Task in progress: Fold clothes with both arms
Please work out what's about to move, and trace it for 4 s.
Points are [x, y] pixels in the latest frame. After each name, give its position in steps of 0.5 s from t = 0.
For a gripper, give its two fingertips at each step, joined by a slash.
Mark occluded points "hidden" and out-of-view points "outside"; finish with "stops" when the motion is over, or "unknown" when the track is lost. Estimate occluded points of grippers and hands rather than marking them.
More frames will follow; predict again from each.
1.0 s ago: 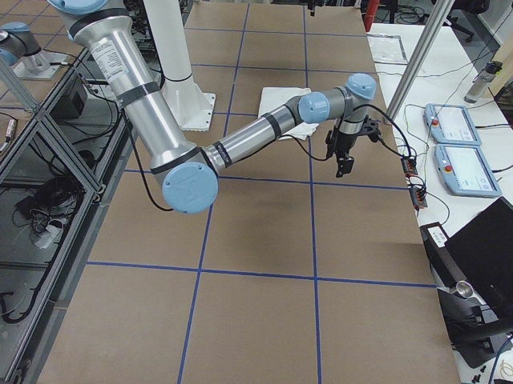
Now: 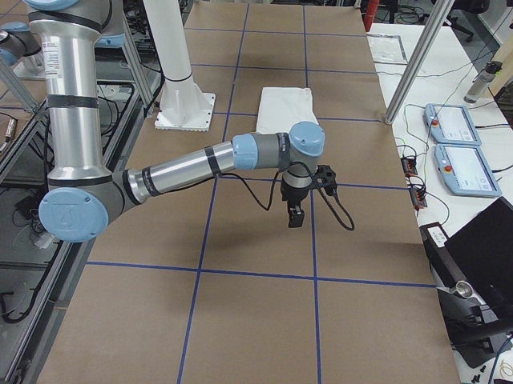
robot's right gripper: [281, 205]/[287, 230] [259, 229]/[263, 256] [251, 237]/[254, 265] stops

